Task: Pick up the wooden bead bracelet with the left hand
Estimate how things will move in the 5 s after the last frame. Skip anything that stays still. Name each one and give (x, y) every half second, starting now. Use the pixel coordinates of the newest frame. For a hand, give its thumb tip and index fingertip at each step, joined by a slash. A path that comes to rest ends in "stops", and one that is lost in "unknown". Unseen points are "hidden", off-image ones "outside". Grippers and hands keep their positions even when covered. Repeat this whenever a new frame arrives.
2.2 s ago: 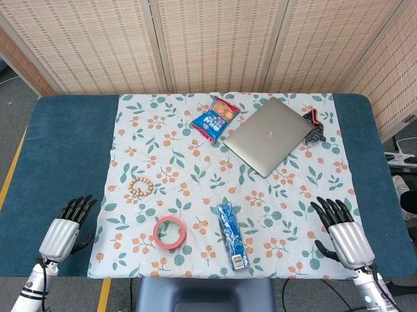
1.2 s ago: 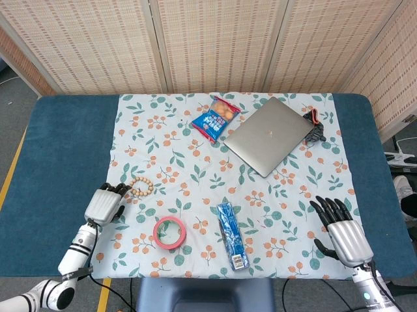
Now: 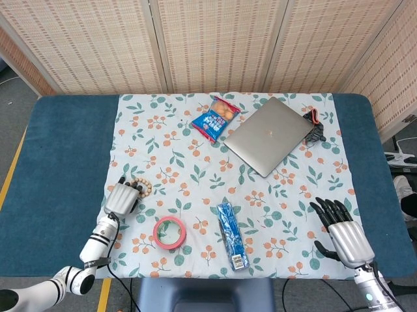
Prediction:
wooden bead bracelet: (140, 187) (133, 186) (125, 184) (113, 181) (129, 168) (120, 155) (119, 154) (118, 155) (116, 157) (117, 162) (121, 164)
left robot hand: (138, 199)/(141, 189) (133, 191)/(135, 183) (127, 184)/(127, 177) (115, 180)/(115, 175) (126, 155)/(131, 161) (122, 147)/(122, 157) (122, 146)/(126, 159) (121, 149)/(129, 158) (120, 151)/(131, 157) (115, 153)/(133, 161) (117, 156)/(137, 164)

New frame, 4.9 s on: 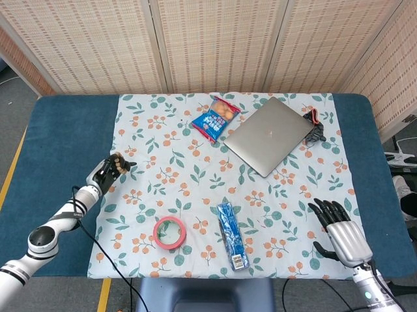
wooden bead bracelet: (120, 164) (125, 166) (132, 170) (134, 171) (134, 170) (134, 171) (136, 172) (140, 175) (138, 174) stops
left robot hand: (116, 155)/(136, 164) (121, 158)/(141, 166) (132, 165)/(147, 170) (136, 168)/(150, 172) (134, 166)/(149, 172) (132, 162)/(149, 173) (135, 166)/(150, 174) (139, 173)/(155, 178) (138, 173)/(154, 177) (134, 168)/(153, 175) (137, 170)/(151, 175)

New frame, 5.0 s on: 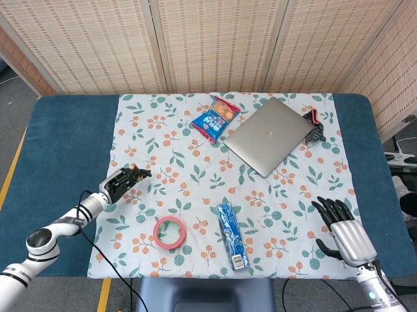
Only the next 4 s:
wooden bead bracelet: (136, 173) (139, 175) (140, 179) (136, 180) (134, 183) (138, 185) (136, 183) (134, 179) (139, 177)
left robot hand: (137, 170)/(151, 175) (140, 171)/(154, 177) (142, 176)/(157, 182) (140, 181)/(153, 181) (141, 192)/(146, 187) (147, 195)/(151, 181) (145, 192)/(149, 179) (145, 187)/(143, 179) (148, 195)/(146, 178)

